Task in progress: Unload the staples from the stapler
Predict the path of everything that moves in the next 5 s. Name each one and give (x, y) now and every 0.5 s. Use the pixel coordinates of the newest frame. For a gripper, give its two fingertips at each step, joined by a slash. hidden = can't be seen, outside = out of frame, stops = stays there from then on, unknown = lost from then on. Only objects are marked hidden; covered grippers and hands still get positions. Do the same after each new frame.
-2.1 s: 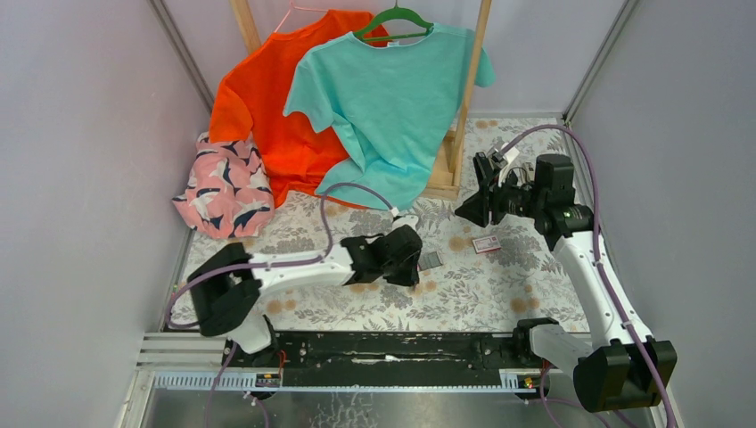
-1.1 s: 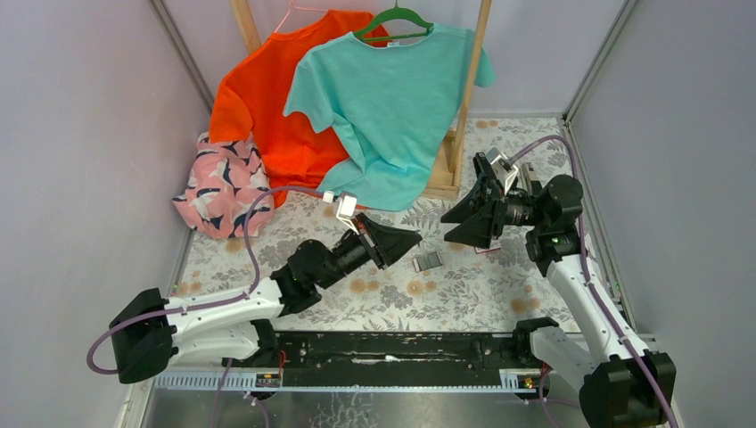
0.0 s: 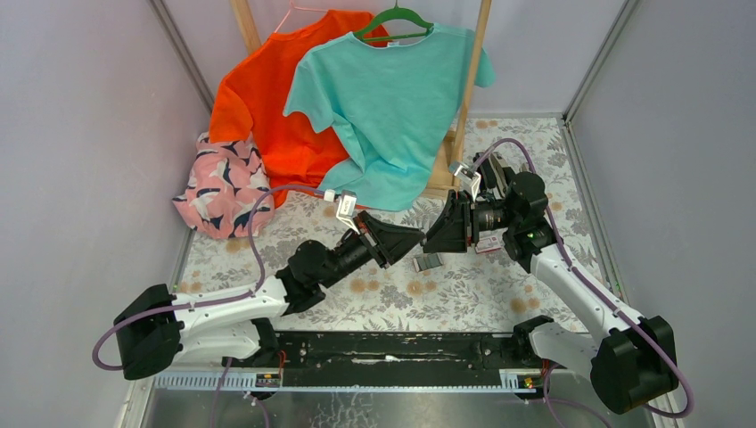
small metal staple strip: (424, 238) (425, 240) (425, 242) hidden hidden hidden hidden (431, 223) (428, 223) (429, 225) hidden
robot's left gripper: (419, 230)/(421, 232) (421, 231)/(423, 233) (420, 230)/(425, 235) (399, 222)/(411, 230) (363, 233)/(388, 244) (359, 245)/(383, 256) (361, 246)/(385, 257) stops
robot's right gripper: (423, 250)/(420, 243) (423, 248)/(420, 243) (422, 247)/(421, 245) (420, 243)/(420, 240) (441, 226)/(445, 223) (451, 236)/(457, 232) (446, 237)/(455, 231) (428, 222)/(442, 216) (426, 219)/(440, 214) (430, 222)/(440, 218) (434, 221)/(438, 220)

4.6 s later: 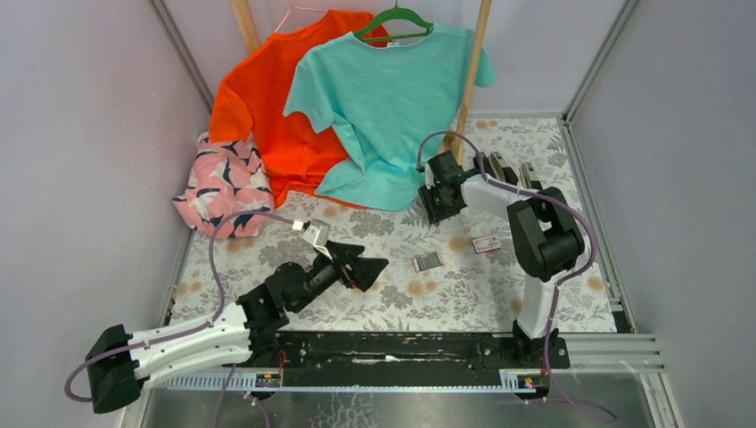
small metal staple strip: (429, 225) hidden hidden (415, 229) (413, 231) (412, 231) (412, 231) (412, 231) (412, 230) (410, 230) (402, 238)
robot's left gripper: (364, 248)/(386, 260) (365, 249)/(387, 262) (376, 255)/(392, 274) (376, 236)/(388, 259) (386, 219)/(389, 242) (394, 214)/(396, 232) (404, 213)/(405, 226) (407, 216)/(408, 225) (408, 220)/(408, 222) (403, 223)/(403, 225) (396, 226)/(399, 225)
robot's right gripper: (430, 223)/(440, 219) (435, 221)/(438, 220) (433, 225)/(436, 224) (417, 224)/(418, 222) (411, 231)/(412, 229) (412, 233)/(411, 231) (412, 234)/(411, 232) (411, 234)/(411, 232) (411, 235)/(411, 232) (416, 240)/(416, 226) (436, 220)/(443, 205)

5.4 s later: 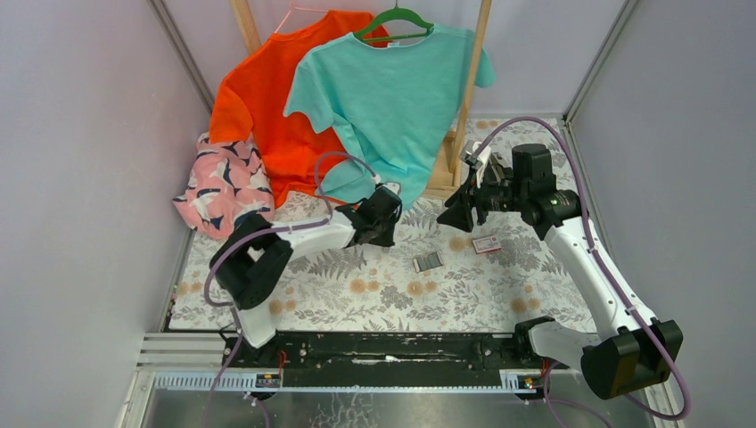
robot's left gripper: (386, 239)/(390, 240) (378, 238)/(397, 244) (355, 234)/(380, 248) (333, 238)/(359, 247) (309, 253)/(338, 250) (296, 249)/(324, 242) (296, 250)/(324, 243) (296, 250)/(324, 243) (296, 250)/(324, 242) (296, 250)/(324, 242) (315, 254)/(341, 251)
robot's right gripper: (436, 219)/(444, 204) (437, 222)/(445, 207) (437, 249)/(432, 213) (407, 255)/(390, 234) (395, 252)/(381, 240) (394, 255)/(381, 246) (392, 254)/(382, 247) (392, 254)/(385, 249) (391, 254)/(387, 251) (391, 257)/(388, 254) (399, 260)/(397, 256)

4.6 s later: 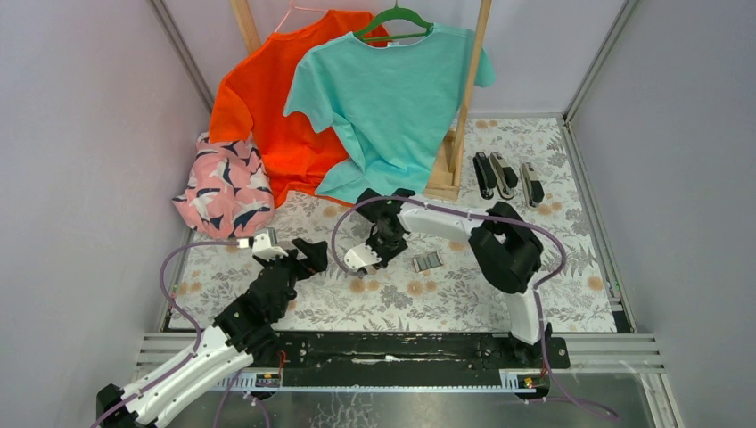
robot's left gripper: (297, 250)/(325, 242) (322, 256)/(348, 255) (356, 256)/(380, 259) (375, 250)/(395, 254) (399, 247)/(403, 247) (414, 254)/(415, 254) (414, 262)/(416, 263) (384, 257)/(386, 257) (375, 256)/(378, 256) stops
robot's right gripper: (391, 258)/(388, 255) (401, 265)/(400, 260) (420, 253)/(421, 249) (421, 249)/(423, 246) (423, 247)/(425, 244) (425, 247)/(427, 244) (430, 246)/(433, 244) (428, 256)/(430, 253) (427, 261)/(429, 258) stops

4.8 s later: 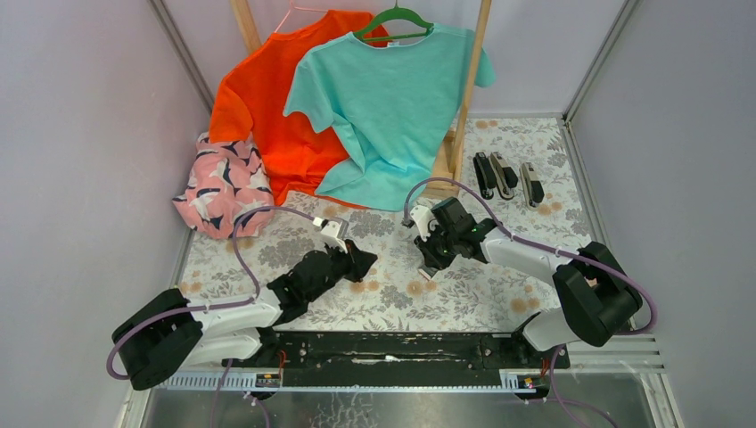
robot's left gripper: (373, 255)/(376, 256) (373, 256)/(376, 256) (372, 256)/(375, 257) (372, 256)/(375, 257) (372, 255)/(375, 256) (372, 254)/(375, 255) (372, 253)/(375, 255) (381, 259)/(389, 263) (381, 255)/(399, 266) (380, 254)/(400, 262) (385, 263)/(395, 266)
robot's right gripper: (426, 264)/(429, 261) (427, 265)/(430, 261) (428, 264)/(430, 261) (428, 266)/(431, 263) (429, 268)/(432, 264) (429, 268)/(432, 264) (428, 269)/(432, 263) (427, 259)/(429, 253) (434, 254)/(435, 246) (443, 272)/(440, 260) (444, 298)/(443, 296)

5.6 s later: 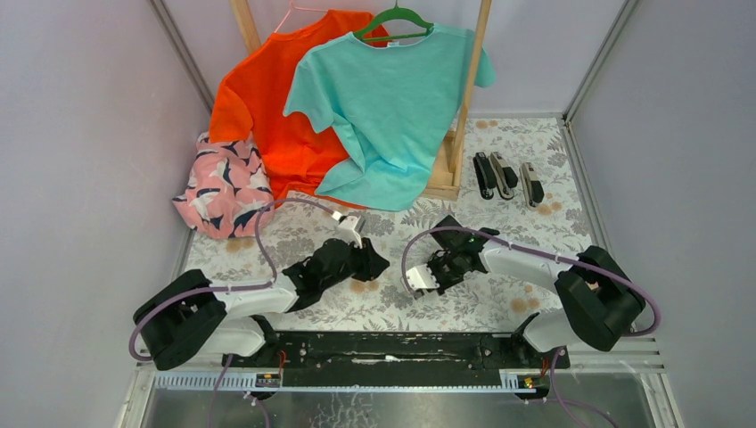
red and white staple box sleeve: hidden hidden hidden (487, 244) (487, 244) (486, 244) (486, 244) (485, 245) (472, 243) (458, 242) (408, 258)
robot's left gripper: (382, 262)/(388, 263) (377, 262)/(384, 264) (380, 262)/(390, 267) (375, 257)/(390, 272) (368, 254)/(383, 269) (366, 257)/(381, 272) (366, 256)/(381, 271) (366, 256)/(381, 272) (366, 256)/(381, 272) (360, 253)/(377, 268) (333, 244)/(356, 255)
robot's right gripper: (435, 283)/(435, 283) (432, 277)/(432, 277) (432, 256)/(432, 255) (469, 238)/(470, 218) (488, 256)/(480, 223) (489, 260)/(478, 231) (488, 257)/(480, 236) (486, 254)/(480, 238) (485, 252)/(480, 239) (467, 250)/(462, 238) (404, 254)/(401, 237)

